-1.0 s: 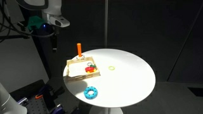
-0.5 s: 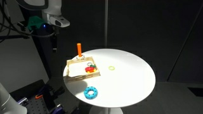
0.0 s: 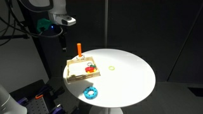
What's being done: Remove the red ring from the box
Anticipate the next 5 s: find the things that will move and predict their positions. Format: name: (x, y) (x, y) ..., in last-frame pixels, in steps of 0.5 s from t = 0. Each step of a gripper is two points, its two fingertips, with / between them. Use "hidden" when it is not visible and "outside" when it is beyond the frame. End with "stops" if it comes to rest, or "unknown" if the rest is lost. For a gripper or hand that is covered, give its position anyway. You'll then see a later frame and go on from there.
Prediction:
gripper: (64, 52)/(62, 46) (80, 54)/(76, 49) (89, 61)/(85, 57) (92, 64)/(88, 60) (93, 65)/(89, 61) (93, 68)/(89, 64) (93, 70)/(88, 65) (93, 72)/(88, 68) (94, 71)/(89, 67) (93, 69)/(91, 67) (93, 70)/(90, 66)

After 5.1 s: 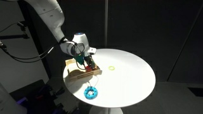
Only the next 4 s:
red ring: (90, 68) (91, 67) (92, 62) (97, 62) (101, 68) (96, 73) (95, 76) (95, 78) (94, 81)
gripper: (93, 70)/(90, 66) (93, 69)/(91, 68) (95, 65)/(93, 63) (100, 64)/(98, 62) (104, 71)/(103, 69) (98, 77)/(97, 75) (95, 78)/(92, 73) (92, 71)/(88, 65) (88, 62)/(83, 56)

